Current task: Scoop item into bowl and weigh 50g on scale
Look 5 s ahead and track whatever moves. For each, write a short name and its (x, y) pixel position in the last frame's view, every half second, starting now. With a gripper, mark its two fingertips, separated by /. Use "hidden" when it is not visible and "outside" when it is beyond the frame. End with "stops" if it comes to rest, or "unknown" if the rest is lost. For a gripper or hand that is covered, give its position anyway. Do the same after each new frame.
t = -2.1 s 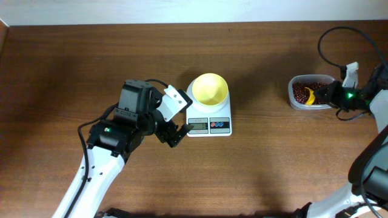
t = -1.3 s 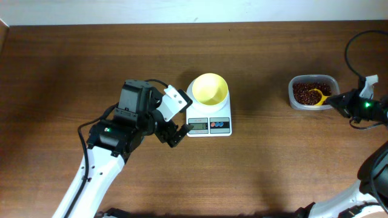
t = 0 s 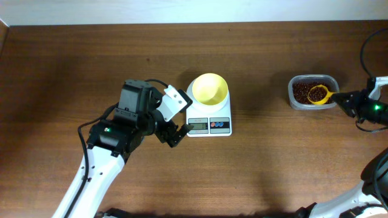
yellow measuring scoop: (322, 94) (320, 90) (311, 84) (300, 78) (268, 70) (258, 68) (253, 68) (238, 73) (228, 75) stops
robot's right gripper: (335, 97)/(335, 97) (334, 93)/(334, 93) (335, 88)/(335, 88) (327, 81)/(327, 81) (279, 71)/(279, 71) (272, 67)/(272, 67) (267, 68)/(267, 68) (253, 71)/(253, 71) (239, 74)/(239, 74) stops

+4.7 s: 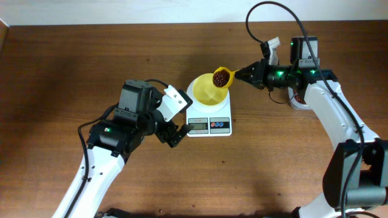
robot's right gripper: (237, 75)/(237, 75) (237, 75)/(237, 75) (236, 76)/(236, 76) (231, 78)/(231, 78) (231, 78)/(231, 78) (227, 80)/(227, 80) (228, 80)/(228, 80) (228, 80)/(228, 79) (228, 80)/(228, 79) (228, 82)/(228, 82) (229, 84)/(229, 83)

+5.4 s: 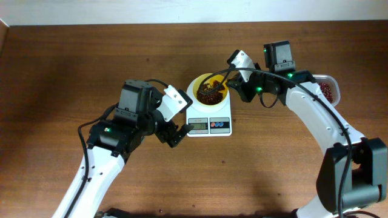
yellow measuring scoop: (220, 82) (219, 81) (218, 80) (217, 79) (216, 78) (213, 69) (241, 38) (290, 53) (309, 86) (305, 93) (303, 91)
robot's right gripper: (228, 84)/(228, 83) (227, 82)/(227, 82) (225, 79)/(225, 79) (225, 81)/(225, 81) (225, 81)/(225, 81) (223, 77)/(223, 77) (239, 24)/(239, 24) (298, 44)/(299, 44) (315, 80)/(315, 80) (308, 88)/(308, 88) (314, 87)/(315, 87)

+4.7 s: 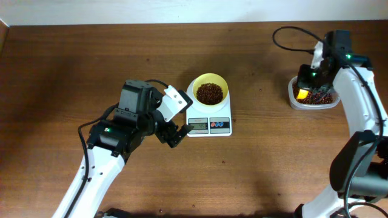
yellow measuring scoop: (303, 92) (303, 90) (304, 88) (309, 89) (314, 90) (319, 90) (289, 78) (255, 77) (221, 75) (222, 73) (216, 76)
robot's right gripper: (305, 84)/(305, 84) (320, 88)/(320, 88) (308, 85)/(308, 85) (306, 87)/(306, 87) (308, 91)/(308, 91) (330, 88)/(330, 89) (302, 77)/(302, 77) (245, 68)/(246, 68) (229, 73)/(229, 73) (231, 73)/(231, 73) (224, 76)/(224, 75)

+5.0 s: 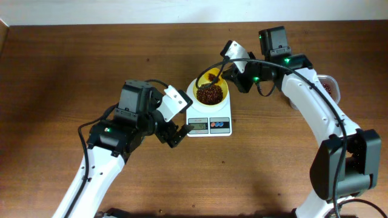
yellow measuring scoop: (216, 76) (215, 78) (216, 82) (216, 83) (216, 82) (217, 82) (218, 83) (218, 84) stops
robot's right gripper: (224, 76)/(224, 75) (224, 78)/(224, 77) (224, 81)/(224, 81) (225, 81)/(225, 81) (225, 80)/(225, 80) (225, 80)/(225, 80) (226, 84)/(226, 84) stops

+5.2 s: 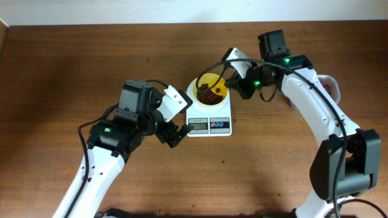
yellow measuring scoop: (219, 86) (225, 77) (284, 63) (316, 69) (334, 79) (340, 84) (331, 81) (315, 77) stops
robot's right gripper: (227, 84)/(227, 84) (229, 78)/(229, 78) (299, 61)/(299, 61) (336, 83)/(337, 83) (340, 72)/(340, 72) (340, 74)/(340, 74) (337, 75)/(337, 75) (325, 67)/(325, 67) (323, 74)/(323, 74) (324, 80)/(324, 80) (317, 80)/(317, 80)

